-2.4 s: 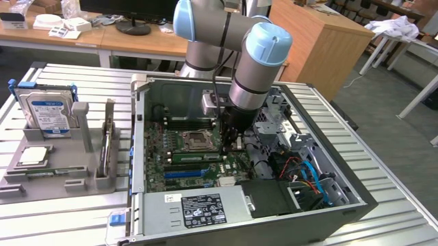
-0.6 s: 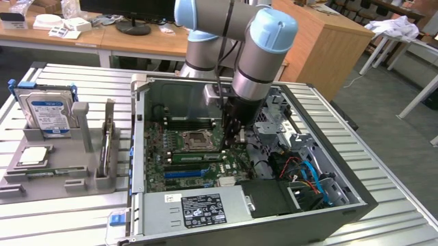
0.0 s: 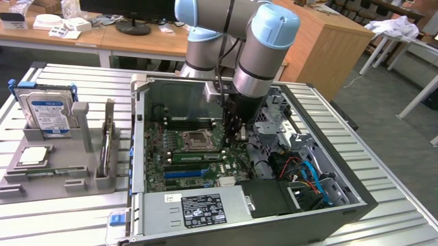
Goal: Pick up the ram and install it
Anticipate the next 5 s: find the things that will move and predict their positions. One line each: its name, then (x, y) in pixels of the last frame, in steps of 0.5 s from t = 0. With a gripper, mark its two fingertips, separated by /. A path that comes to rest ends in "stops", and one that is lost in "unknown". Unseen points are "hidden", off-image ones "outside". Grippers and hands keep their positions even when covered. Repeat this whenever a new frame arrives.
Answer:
gripper: (225, 145)/(225, 146) (225, 145)/(225, 146) (225, 145)/(225, 146) (225, 145)/(225, 146) (224, 145)/(224, 146) (219, 146)/(219, 146) (214, 146)/(214, 146) (208, 146)/(208, 146) (202, 146)/(202, 146) (198, 146)/(198, 146) (193, 146)/(193, 146)

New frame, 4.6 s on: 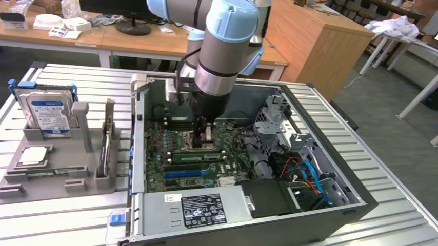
gripper: (197, 146)/(197, 146) (193, 146)/(193, 146) (192, 146)/(192, 146) (192, 146)/(192, 147) (191, 151)/(191, 151) stops

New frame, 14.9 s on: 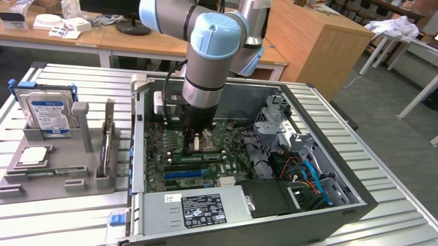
gripper: (186, 154)/(186, 155) (186, 155)/(186, 155) (186, 155)/(186, 155) (186, 155)/(186, 155) (186, 155)/(186, 155) (186, 155)/(186, 155) (186, 155)/(186, 155) (187, 154)/(187, 154) (187, 150)/(187, 151) (188, 148)/(188, 148) (188, 145)/(188, 146)

